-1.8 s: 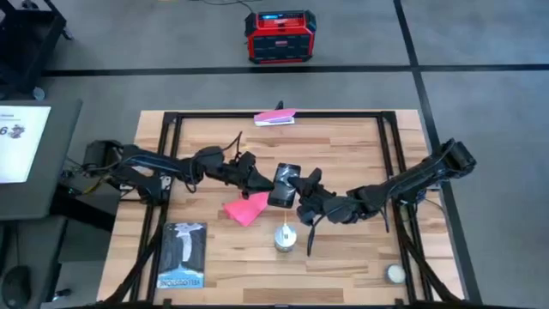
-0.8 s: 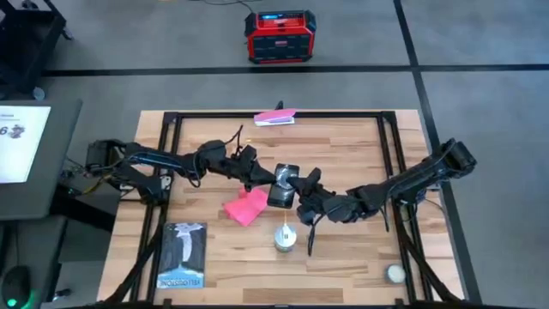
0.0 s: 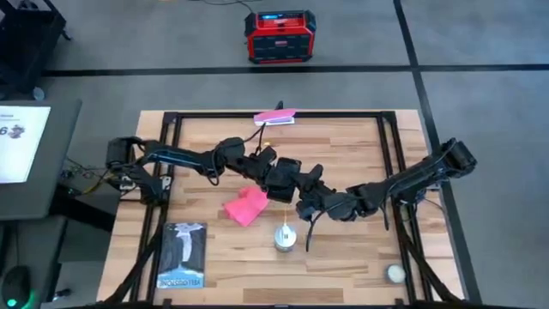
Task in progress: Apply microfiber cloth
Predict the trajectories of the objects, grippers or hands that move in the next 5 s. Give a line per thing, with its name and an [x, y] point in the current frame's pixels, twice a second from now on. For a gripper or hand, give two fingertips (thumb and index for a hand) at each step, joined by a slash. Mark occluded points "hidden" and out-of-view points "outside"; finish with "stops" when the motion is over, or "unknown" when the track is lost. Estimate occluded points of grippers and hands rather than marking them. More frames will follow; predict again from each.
black smartphone: [284, 180] [287, 181] [290, 183] [290, 183] [290, 182] [286, 156] [282, 140] [278, 136] [258, 142] [268, 150] [278, 158]
left gripper: [289, 182]/[284, 185] [291, 183]/[287, 186] [290, 185]/[287, 188] [287, 185]/[285, 188] [287, 184]/[285, 187] [281, 160]/[280, 163] [280, 144]/[279, 147] [276, 140]/[275, 143] [256, 147]/[255, 149] [265, 154]/[264, 157] [275, 161]/[274, 164]
right gripper: [288, 173]/[290, 177] [291, 176]/[293, 179] [294, 178]/[296, 179] [295, 178]/[297, 179] [293, 178]/[300, 171] [298, 170]/[305, 160] [301, 174]/[305, 168] [296, 192]/[298, 189] [289, 214]/[291, 211] [287, 218]/[289, 215] [291, 221]/[292, 220]

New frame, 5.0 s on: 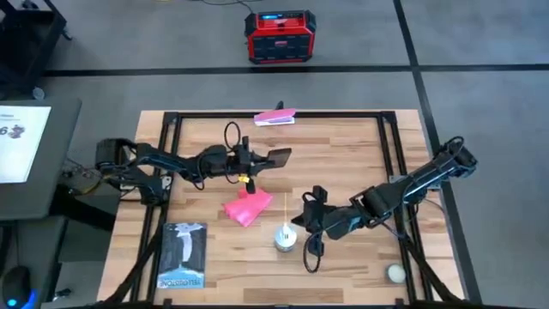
black smartphone: [278, 158] [278, 160] [278, 162] [279, 163] [282, 165] [282, 165] [282, 165] [279, 164] [262, 161] [252, 158] [248, 156]
left gripper: [275, 161]/[274, 164] [275, 163]/[274, 166] [276, 165]/[275, 168] [277, 166]/[276, 169] [280, 169]/[279, 172] [280, 168]/[279, 171] [280, 168]/[279, 171] [276, 168]/[275, 170] [261, 165]/[260, 168] [251, 162]/[250, 165] [247, 160]/[247, 163]
right gripper: [291, 221]/[292, 220] [286, 225]/[287, 222] [284, 225]/[284, 222] [283, 224]/[283, 221] [284, 226]/[285, 223] [284, 226]/[284, 224] [282, 228]/[283, 226] [282, 228]/[283, 226] [281, 223]/[281, 220] [273, 196]/[273, 193] [277, 174]/[277, 172]

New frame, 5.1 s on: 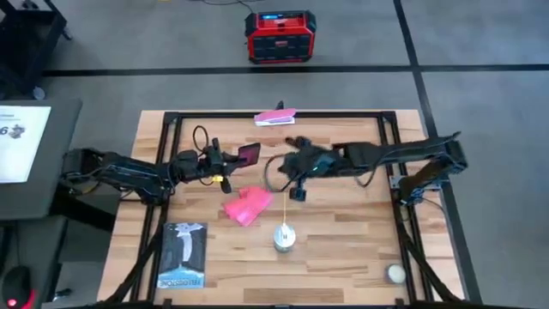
black smartphone: [248, 155] [244, 145] [241, 137] [239, 133] [238, 131] [239, 132] [240, 133] [240, 134] [240, 135] stops
pink microfiber cloth: [247, 205] [247, 205] [247, 205] [247, 205] [247, 205] [247, 206] [246, 206] [243, 201] [240, 183] [240, 169] [240, 157]
left gripper: [247, 160]/[246, 162] [244, 150]/[244, 153] [241, 142]/[241, 145] [238, 138]/[239, 141] [238, 136]/[238, 139] [238, 137]/[239, 140] [239, 139]/[240, 141] [239, 140]/[240, 143] stops
right gripper: [278, 170]/[278, 167] [283, 165]/[283, 163] [272, 176]/[271, 171] [264, 186]/[261, 177] [256, 195]/[252, 182] [252, 200]/[248, 187] [250, 203]/[247, 191] [249, 198]/[247, 191] [248, 181]/[247, 177] [247, 166]/[247, 163] [247, 153]/[246, 150]

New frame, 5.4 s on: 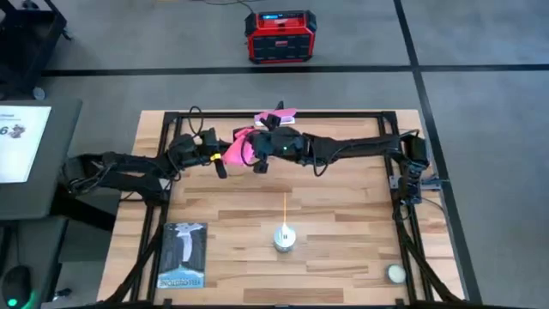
black smartphone: [243, 140] [243, 140] [243, 140] [243, 140] [243, 139] [242, 139] [242, 139] [241, 138] [241, 138] [241, 140] [245, 154]
pink microfiber cloth: [240, 148] [239, 151] [242, 152] [249, 153] [256, 153] [264, 154] [291, 156] [323, 158] [327, 179] [323, 177] [323, 180]
left gripper: [241, 146]/[241, 149] [241, 146]/[241, 149] [242, 146]/[242, 149] [242, 145]/[242, 148] [242, 145]/[242, 147] [242, 144]/[242, 147] [242, 144]/[242, 146] [241, 143]/[241, 146] [240, 143]/[240, 146] [241, 145]/[241, 148] [245, 159]/[244, 161]
right gripper: [246, 142]/[246, 139] [242, 143]/[242, 140] [247, 145]/[247, 141] [254, 147]/[254, 143] [260, 149]/[260, 145] [266, 151]/[266, 147] [296, 155]/[296, 152] [331, 160]/[331, 157] [335, 185]/[335, 181] [330, 182]/[331, 178] [327, 180]/[331, 172]

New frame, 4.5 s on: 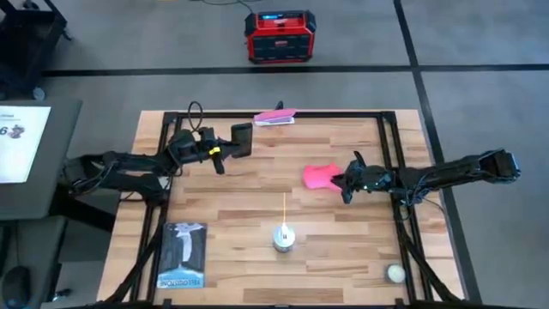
black smartphone: [241, 140] [245, 154] [236, 158] [236, 166] [234, 171] [233, 173] [235, 172] [238, 173] stops
left gripper: [241, 145]/[241, 148] [245, 159]/[244, 161] [236, 163]/[236, 166] [235, 171]/[234, 173] [233, 174]/[232, 177] [233, 176]/[232, 179] [233, 174]/[232, 180] [233, 172]/[232, 180] [228, 170]/[227, 176] [221, 168]/[219, 171] [214, 161]/[213, 163]
right gripper: [330, 182]/[331, 178] [327, 180]/[331, 172] [329, 176]/[334, 167] [334, 170]/[338, 160] [335, 169]/[340, 160] [335, 169]/[341, 160] [335, 169]/[341, 160] [337, 169]/[342, 160] [341, 167]/[345, 160] [346, 164]/[347, 160] [348, 162]/[348, 160]

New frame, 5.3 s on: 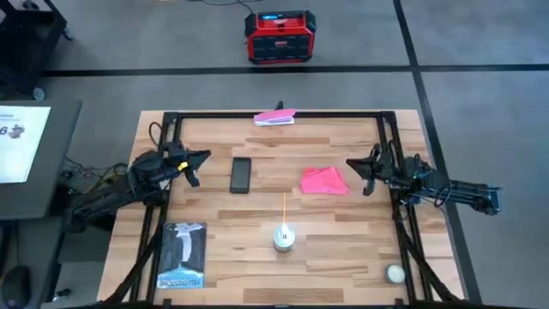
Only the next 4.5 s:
human hand: outside outside outside outside [37, 297]/[17, 270] outside [1, 304]/[13, 273] [0, 302]/[3, 277] stops

